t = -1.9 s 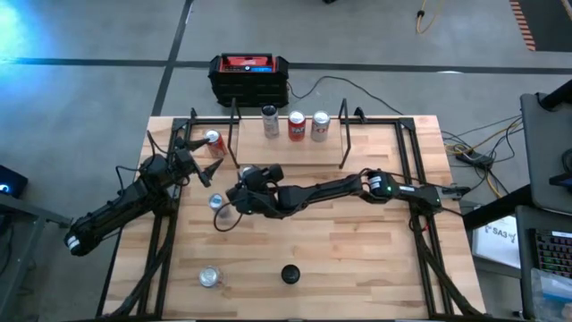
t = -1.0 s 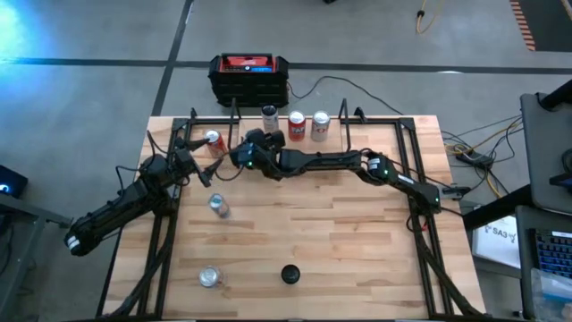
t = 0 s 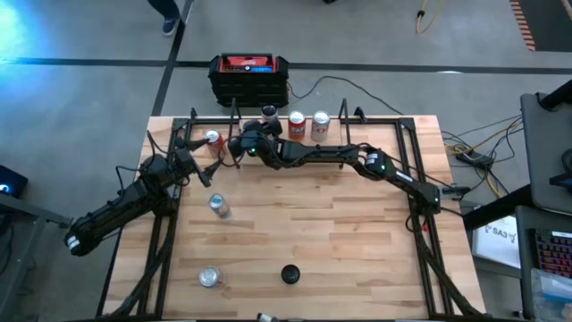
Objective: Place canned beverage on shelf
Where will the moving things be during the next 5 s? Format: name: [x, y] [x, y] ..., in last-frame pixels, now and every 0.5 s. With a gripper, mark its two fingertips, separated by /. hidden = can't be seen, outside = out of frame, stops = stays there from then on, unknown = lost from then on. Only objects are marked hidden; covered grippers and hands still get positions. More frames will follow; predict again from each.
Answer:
robot's right gripper: [241, 126]/[253, 120] [241, 122]/[253, 116] [242, 118]/[254, 112] [241, 118]/[252, 112] [240, 122]/[252, 116] [239, 128]/[256, 120] [244, 142]/[262, 135] [264, 176]/[283, 173] [256, 203]/[275, 199] [241, 216]/[259, 210] [263, 223]/[283, 218]

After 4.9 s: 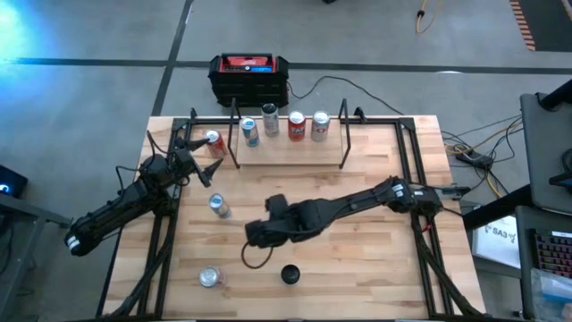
robot's right gripper: [255, 227]/[274, 221] [269, 221]/[288, 213] [277, 222]/[291, 210] [308, 205]/[316, 194] [334, 197]/[338, 185] [346, 198]/[348, 185] [346, 186]/[351, 171] [347, 172]/[354, 159] stops

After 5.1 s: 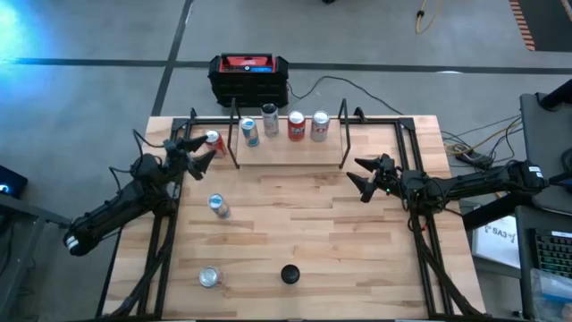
robot's left gripper: [208, 136]/[215, 148] [188, 131]/[207, 133] [197, 143]/[218, 142] [197, 144]/[221, 143] [195, 163]/[217, 157] [195, 181]/[217, 173] [194, 197]/[217, 188] [191, 242]/[216, 231] [192, 278]/[218, 266] [195, 282]/[220, 270] [200, 284]/[223, 270]

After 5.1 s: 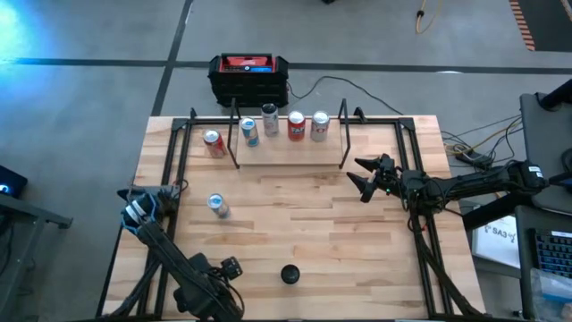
silver soda can with red lettering: hidden hidden hidden hidden hidden [281, 167] [283, 157] [283, 148] stops
robot's left gripper: [200, 285]/[224, 270] [204, 282]/[220, 272] [215, 275]/[232, 268] [241, 232]/[259, 232] [261, 195]/[278, 200] [280, 162]/[295, 168] [278, 146]/[292, 153] [278, 137]/[291, 144] [277, 136]/[291, 144] [276, 135]/[293, 144] [274, 132]/[292, 139]

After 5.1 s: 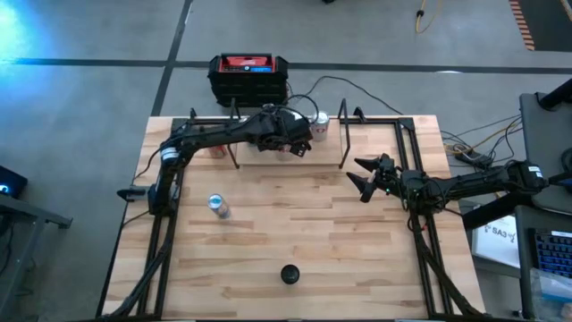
robot's left gripper: [274, 132]/[292, 139] [269, 142]/[289, 148] [274, 150]/[293, 154] [276, 149]/[295, 152] [277, 144]/[293, 146] [281, 144]/[290, 145] [281, 147]/[294, 150] [277, 144]/[297, 147] [280, 139]/[300, 143] [280, 138]/[301, 141] [280, 134]/[301, 136]

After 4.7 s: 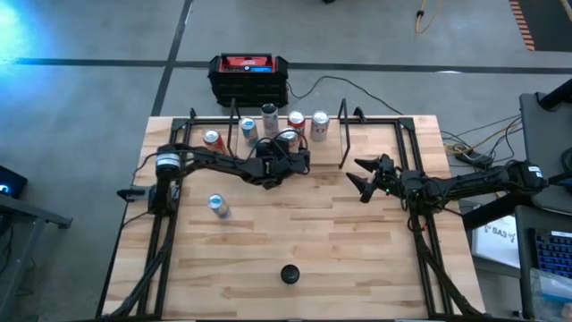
silver soda can with red lettering: [289, 143] [288, 143] [289, 143] [300, 144] [316, 146] [323, 147] [323, 147] stops
robot's left gripper: [280, 136]/[301, 139] [280, 134]/[301, 135] [283, 134]/[298, 135] [294, 137]/[309, 140] [310, 138]/[326, 142] [320, 139]/[335, 143] [316, 138]/[332, 141] [314, 137]/[330, 139] [312, 136]/[329, 138] [311, 138]/[333, 142] [310, 139]/[332, 143]

